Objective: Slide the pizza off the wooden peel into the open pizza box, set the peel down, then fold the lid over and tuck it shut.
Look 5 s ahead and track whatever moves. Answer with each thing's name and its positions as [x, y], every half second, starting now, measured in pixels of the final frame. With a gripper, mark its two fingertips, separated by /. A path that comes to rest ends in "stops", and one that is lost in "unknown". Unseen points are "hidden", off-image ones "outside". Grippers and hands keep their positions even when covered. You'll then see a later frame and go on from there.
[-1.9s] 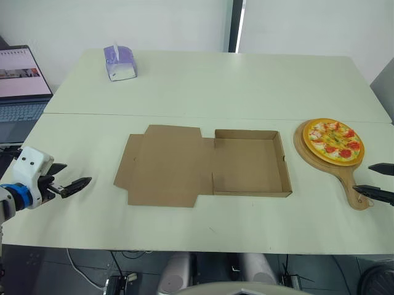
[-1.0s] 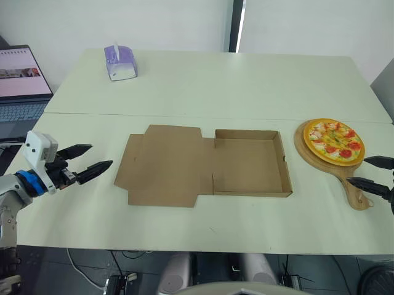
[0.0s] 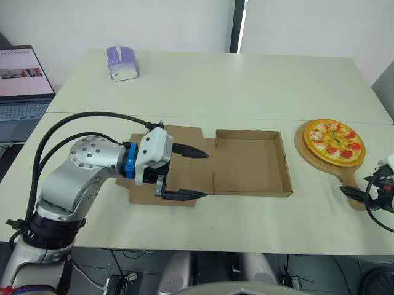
toy pizza: [334, 142] [334, 142] [331, 140] [327, 136] [327, 110] [299, 121] [270, 138] [266, 137] [255, 155] [249, 161] [244, 167]
wooden pizza peel: [331, 155] [331, 155] [329, 153] [325, 149] [325, 123] [303, 132] [278, 147] [278, 139] [290, 128] [310, 117] [331, 106]
left gripper: [209, 156]/[207, 195] [210, 157]/[210, 194] [206, 153]/[209, 189] [199, 146]/[205, 179] [182, 139]/[191, 172] [176, 144]/[183, 179] [174, 151]/[179, 190] [175, 151]/[179, 190] [178, 151]/[182, 191] [191, 152]/[193, 194] [204, 152]/[205, 197]
right gripper: [350, 189]/[339, 187] [341, 182]/[334, 183] [339, 177]/[333, 179] [340, 173]/[336, 175] [353, 149]/[341, 154] [337, 149]/[328, 158] [317, 154]/[311, 166] [319, 143]/[314, 156] [329, 137]/[324, 150] [348, 133]/[338, 144] [366, 129]/[353, 138]

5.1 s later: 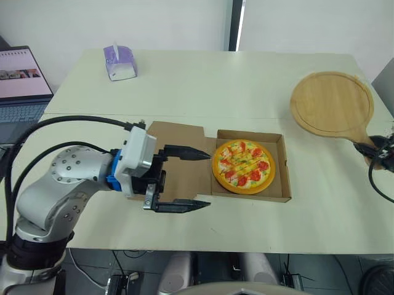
wooden pizza peel: [335, 111] [327, 142] stops
left gripper: [211, 157]/[211, 203] [219, 148]/[220, 194] [208, 146]/[213, 186] [163, 152]/[179, 175] [118, 158]/[144, 165] [131, 182]/[131, 195] [145, 186]/[145, 202] [142, 187]/[143, 195] [130, 186]/[131, 197] [140, 180]/[140, 197] [136, 177]/[137, 182]
right gripper: [367, 137]/[353, 144] [345, 166]/[338, 167] [338, 165]/[332, 167] [287, 145]/[284, 163] [236, 125]/[236, 159] [226, 129]/[228, 164] [228, 130]/[230, 166] stops

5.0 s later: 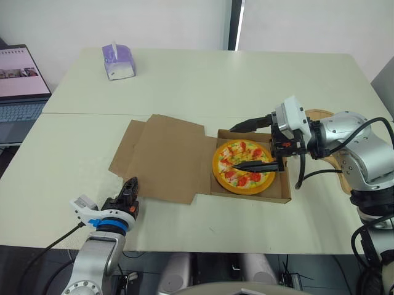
toy pizza: [244, 167] [244, 167] [244, 167] [243, 167] [238, 166] [227, 164] [219, 163] [209, 164] [207, 161] [207, 161] [212, 158]
cardboard pizza box: [199, 160] [199, 160] [199, 161] [199, 162] [197, 156] [192, 139] [198, 127] [210, 123] [212, 117] [212, 118] [219, 117]
left gripper: [136, 177]/[137, 182] [136, 179]/[137, 184] [135, 178]/[136, 187] [135, 180]/[136, 188] [135, 168]/[135, 172] [133, 130]/[133, 133] [146, 98]/[145, 101] [173, 77]/[172, 80] [175, 71]/[174, 74] [174, 73]/[172, 75] [183, 72]/[182, 74]
right gripper: [229, 130]/[231, 166] [229, 126]/[229, 162] [229, 125]/[228, 161] [229, 126]/[229, 161] [236, 126]/[236, 154] [257, 126]/[252, 135] [262, 143]/[258, 146] [247, 169]/[244, 171] [269, 91]/[255, 107] [257, 83]/[243, 96] [265, 87]/[258, 91]

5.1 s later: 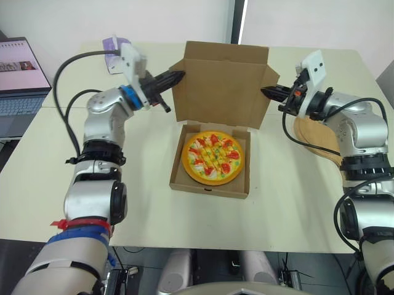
toy pizza: [213, 158] [219, 156] [221, 157] [221, 156] [222, 153] [223, 147] [225, 141] [225, 143] [225, 146] stops
cardboard pizza box: [221, 117] [230, 116] [231, 118] [229, 117] [229, 111] [230, 104] [233, 98] [232, 103] [231, 110] [232, 114] [234, 117]
left gripper: [185, 72]/[184, 74] [200, 66]/[198, 69] [197, 72]/[196, 74] [196, 71]/[195, 74] [194, 65]/[194, 67] [195, 59]/[195, 61] [197, 53]/[196, 56] [195, 60]/[194, 63] [193, 70]/[192, 72] [195, 75]/[194, 77] [198, 78]/[196, 81]
right gripper: [267, 87]/[260, 90] [280, 88]/[274, 91] [287, 78]/[276, 86] [282, 78]/[277, 79] [277, 68]/[272, 70] [278, 64]/[273, 66] [280, 62]/[276, 63] [279, 69]/[274, 70] [276, 79]/[271, 80] [276, 82]/[272, 83] [278, 84]/[273, 85]

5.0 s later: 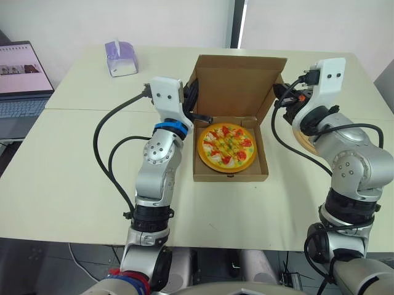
cardboard pizza box: [234, 117] [235, 115] [237, 114] [238, 115] [239, 115] [240, 115] [240, 118] [238, 124] [237, 130] [235, 148] [236, 152]
left gripper: [198, 78]/[196, 81] [199, 75]/[198, 78] [203, 73]/[202, 75] [204, 75]/[203, 78] [205, 76]/[204, 78] [206, 76]/[204, 78] [206, 80]/[204, 82] [204, 89]/[202, 91] [202, 98]/[199, 100] [201, 130]/[197, 127] [204, 159]/[193, 143]
right gripper: [278, 84]/[273, 85] [277, 79]/[273, 81] [280, 80]/[276, 81] [281, 81]/[277, 82] [282, 80]/[277, 82] [282, 80]/[278, 81] [282, 82]/[277, 83] [281, 90]/[277, 91] [281, 97]/[276, 98] [279, 125]/[271, 129] [276, 146]/[258, 157]

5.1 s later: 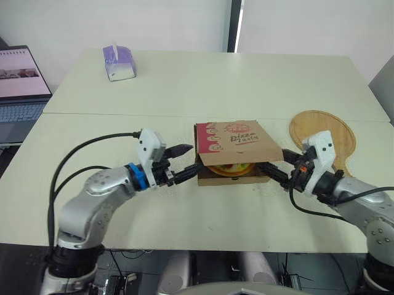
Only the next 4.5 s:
cardboard pizza box: [236, 152] [238, 151] [231, 153] [225, 154] [225, 154] [225, 154] [224, 154] [224, 154] [223, 153] [222, 151]
left gripper: [205, 165]/[193, 146] [175, 154]/[163, 135] [196, 133]/[190, 124] [214, 120]/[213, 118] [216, 133]/[215, 131] [217, 141]/[216, 139] [217, 144]/[216, 142] [217, 146]/[216, 144] [216, 151]/[215, 148] [213, 159]/[212, 156]
right gripper: [276, 150]/[255, 163] [299, 149]/[280, 165] [286, 155]/[269, 171] [285, 152]/[268, 169] [300, 129]/[282, 152] [269, 136]/[258, 165] [255, 146]/[246, 177] [250, 146]/[244, 178] [247, 145]/[242, 177] [248, 142]/[241, 172]

